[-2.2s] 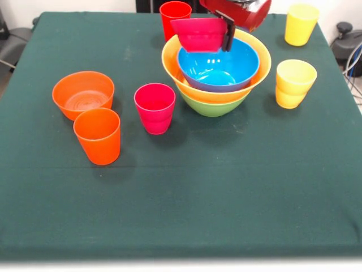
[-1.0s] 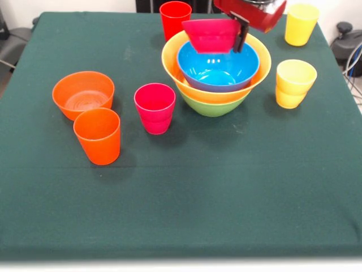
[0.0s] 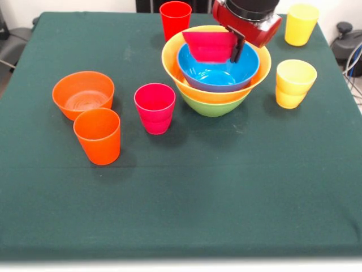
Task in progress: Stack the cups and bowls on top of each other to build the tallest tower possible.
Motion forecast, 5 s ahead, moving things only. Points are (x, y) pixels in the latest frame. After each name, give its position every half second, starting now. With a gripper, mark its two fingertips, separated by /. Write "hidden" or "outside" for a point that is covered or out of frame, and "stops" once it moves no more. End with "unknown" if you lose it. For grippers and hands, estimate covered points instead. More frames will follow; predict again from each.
small pink bowl: (210, 46) (207, 48) (214, 72) stops
robot gripper: (231, 61)/(236, 62) (229, 63)/(234, 65) (215, 56)/(240, 73) (215, 58)/(240, 75) outside outside outside outside (71, 0)/(85, 2) (76, 1)/(92, 13) (78, 10)/(96, 24)

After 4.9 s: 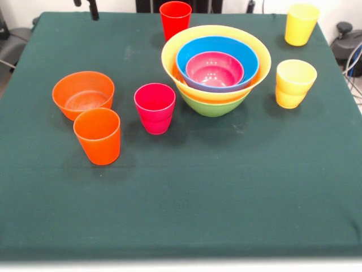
robot gripper: (78, 6)/(96, 20) (80, 29)/(97, 42) (81, 33)/(99, 45) (66, 35)/(84, 48) (57, 37)/(74, 49) (48, 40)/(66, 53) (42, 51)/(61, 64) (58, 64)/(77, 76) (75, 72)/(95, 84) (81, 74)/(101, 86) (81, 73)/(101, 85)

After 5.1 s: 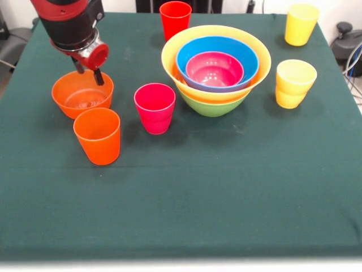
small orange bowl: (83, 95) (83, 95) (83, 95) (83, 95) (83, 95) (83, 95) (82, 94) (83, 94) (92, 89) (95, 79) (87, 75)
robot gripper: (81, 73)/(101, 84) (66, 61)/(85, 74) (70, 63)/(89, 76) (76, 66)/(96, 79) (73, 68)/(92, 80) (74, 73)/(92, 84) (79, 75)/(97, 86) (79, 75)/(97, 86) (76, 75)/(93, 86) (70, 77)/(86, 87) (63, 79)/(78, 90)

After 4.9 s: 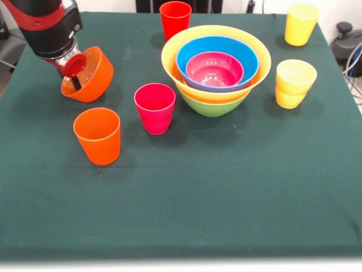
small orange bowl: (88, 75) (86, 77) (84, 79) (82, 82) (85, 87) (85, 87) (85, 87) (81, 91) (78, 93) (75, 89) (70, 72)
robot gripper: (63, 79)/(78, 90) (61, 80)/(76, 91) (59, 82)/(74, 93) (55, 83)/(69, 95) (50, 86)/(68, 98) (50, 86)/(69, 98) (47, 85)/(66, 97) (52, 88)/(61, 93) (49, 90)/(57, 94) (48, 79)/(56, 84) (50, 52)/(58, 57)

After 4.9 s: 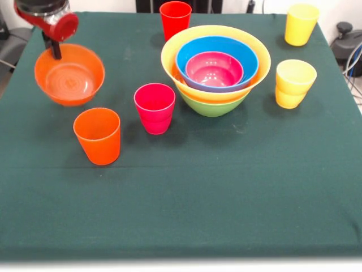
small orange bowl: (70, 74) (73, 51) (89, 31) (116, 24) (122, 33) (87, 46) (77, 54) (77, 67) (75, 69) stops
robot gripper: (50, 54)/(58, 59) (51, 31)/(59, 35) (64, 10)/(72, 15) (87, 4)/(95, 9) (93, 13)/(101, 18) (64, 26)/(72, 31) (56, 35)/(63, 40) (56, 39)/(71, 50) (57, 40)/(76, 54) (60, 44)/(80, 57) (72, 59)/(94, 71)

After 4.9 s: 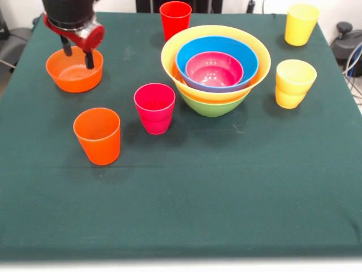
robot gripper: (68, 56)/(90, 69) (84, 70)/(109, 83) (89, 67)/(113, 80) (81, 60)/(105, 74) (73, 57)/(96, 72) (68, 56)/(91, 71) (66, 58)/(90, 73) (67, 68)/(92, 84) (73, 83)/(99, 99) (74, 91)/(100, 108) (70, 98)/(97, 117)

